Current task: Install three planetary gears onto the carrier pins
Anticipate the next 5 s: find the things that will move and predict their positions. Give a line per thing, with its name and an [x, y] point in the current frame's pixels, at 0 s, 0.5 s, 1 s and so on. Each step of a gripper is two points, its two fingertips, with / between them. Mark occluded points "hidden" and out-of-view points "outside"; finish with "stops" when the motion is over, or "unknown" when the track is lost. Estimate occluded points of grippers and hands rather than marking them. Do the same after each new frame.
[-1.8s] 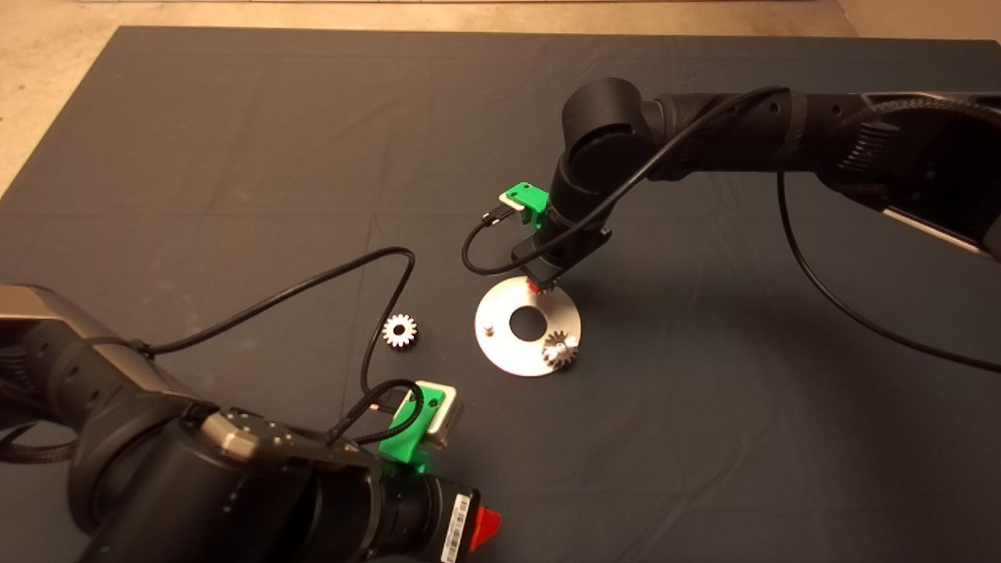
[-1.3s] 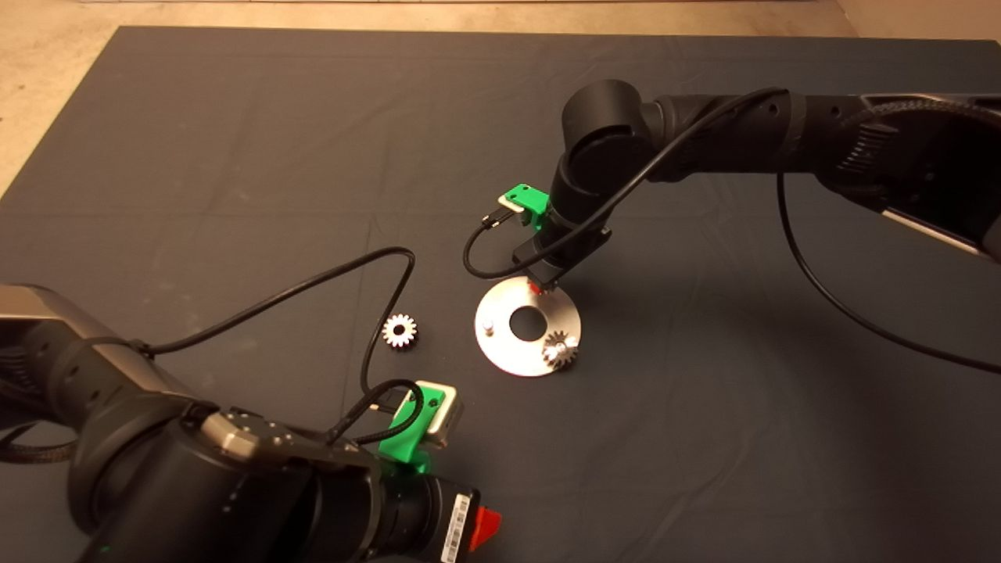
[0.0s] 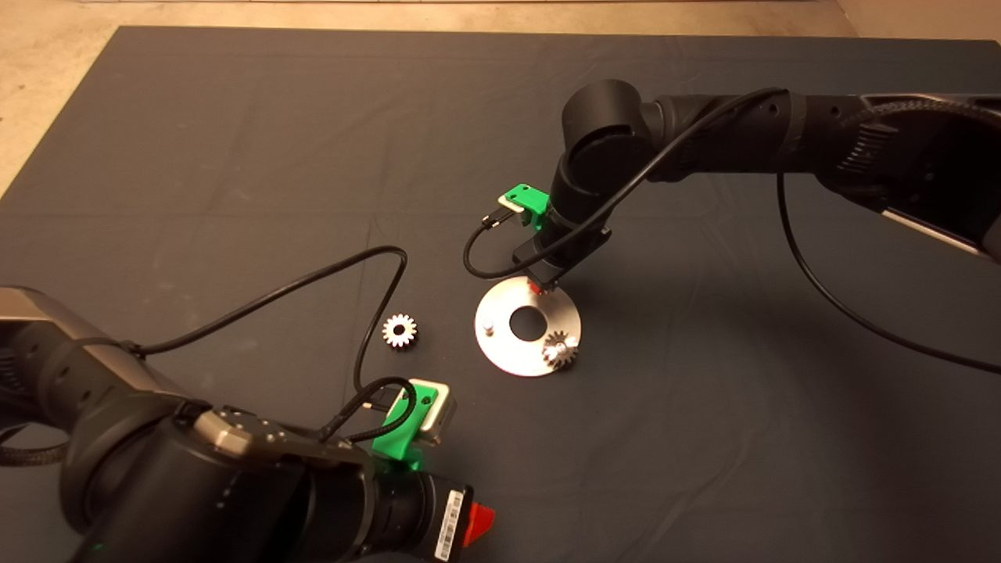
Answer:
robot's left gripper: [417, 496]/[481, 515] [416, 496]/[481, 514] [416, 496]/[481, 514] [416, 496]/[481, 514] [414, 495]/[479, 513] [414, 495]/[479, 513] [409, 492]/[473, 509] [409, 492]/[473, 509] [407, 460]/[471, 478] [378, 405]/[436, 434] [362, 355]/[416, 385]
robot's right gripper: [539, 288]/[557, 274] [541, 288]/[560, 274] [542, 289]/[562, 274] [543, 289]/[562, 274] [540, 292]/[567, 271] [538, 293]/[569, 269] [596, 318]/[628, 290] [807, 379]/[850, 356] [795, 427]/[837, 402] [799, 431]/[840, 406] [822, 432]/[867, 410]

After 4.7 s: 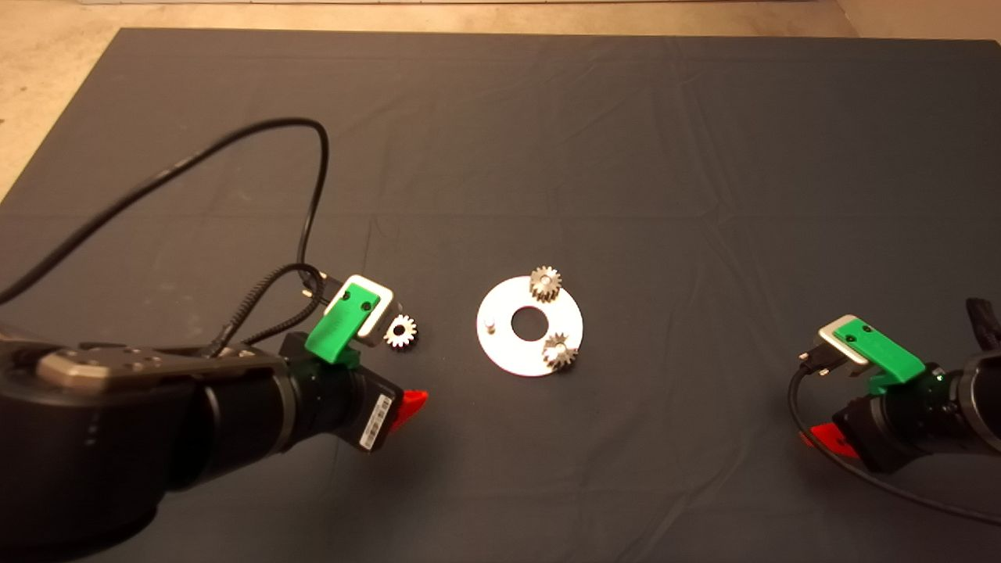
robot's left gripper: [363, 373]/[419, 402] [363, 363]/[416, 393] [363, 350]/[413, 379] [367, 343]/[415, 374] [361, 333]/[408, 363] [360, 329]/[405, 358] [365, 322]/[410, 349] [367, 319]/[412, 346] [369, 320]/[409, 344] [376, 324]/[409, 343] [386, 325]/[412, 340]
robot's right gripper: [805, 431]/[847, 407] [833, 434]/[878, 411] [884, 443]/[932, 420] [870, 441]/[916, 418] [866, 440]/[911, 417] [868, 440]/[913, 418] [878, 442]/[924, 420] stops

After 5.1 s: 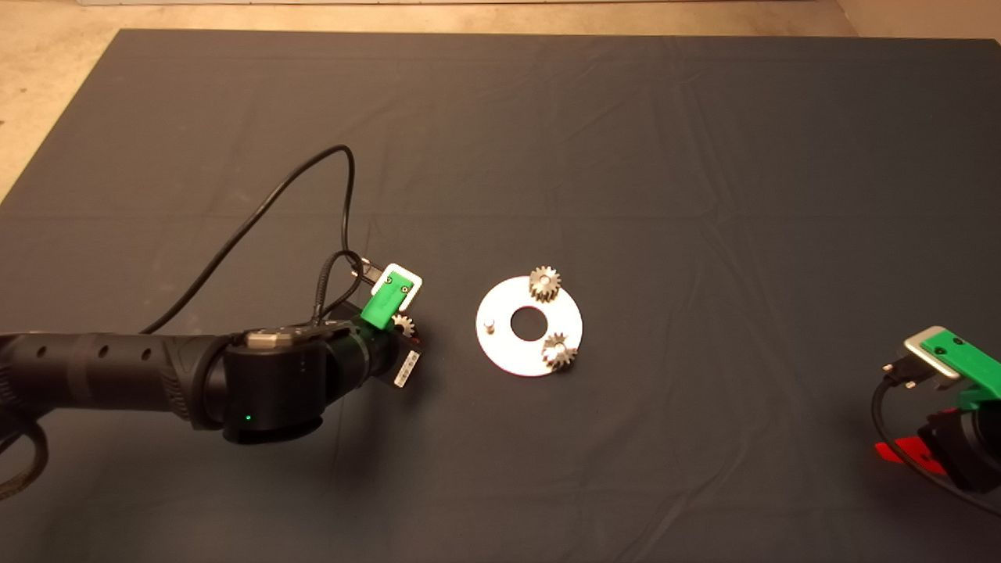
small silver gear: [399, 328] [399, 330] [402, 339] [417, 345] [453, 344] [491, 343] [497, 335] [493, 328] [490, 324] stops
robot's left gripper: [387, 326]/[411, 339] [388, 327]/[411, 339] [391, 334]/[410, 345] [402, 344]/[419, 356] [453, 354]/[471, 369] [482, 338]/[499, 352] [490, 327]/[507, 341] [486, 322]/[502, 336] [482, 317]/[497, 331] stops

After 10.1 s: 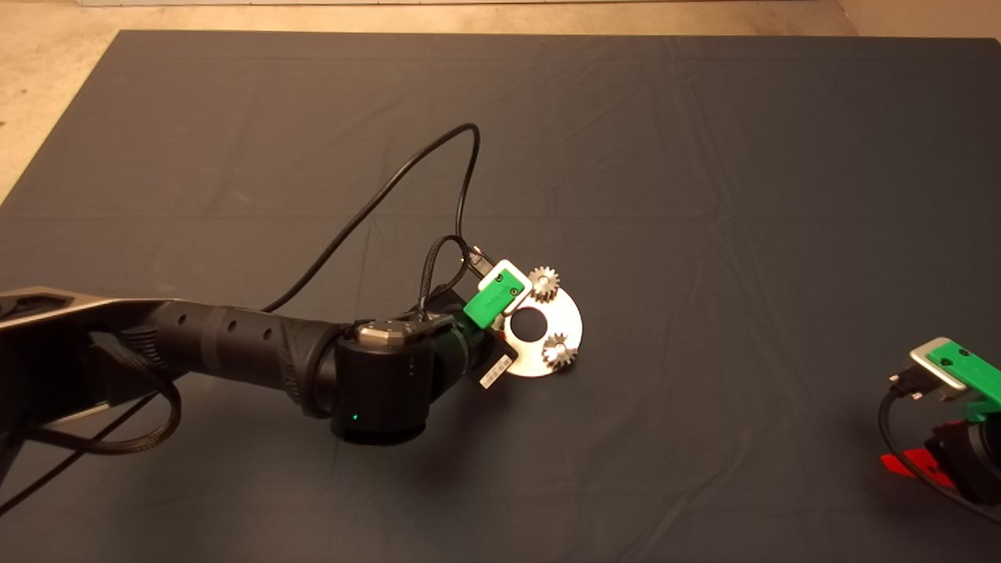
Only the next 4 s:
robot's left gripper: [482, 319]/[496, 332] [482, 318]/[496, 331] [480, 316]/[498, 333] [479, 316]/[499, 334] [477, 312]/[499, 333] [470, 299]/[496, 326] [477, 322]/[507, 350] [490, 427]/[537, 452] [458, 467]/[510, 484]
robot's right gripper: [889, 456]/[934, 433] [889, 455]/[934, 433] [889, 456]/[934, 433] [889, 456]/[934, 433] [889, 456]/[934, 433] [889, 460]/[934, 437] [864, 456]/[905, 430] [727, 444]/[757, 410] [672, 453]/[712, 426]

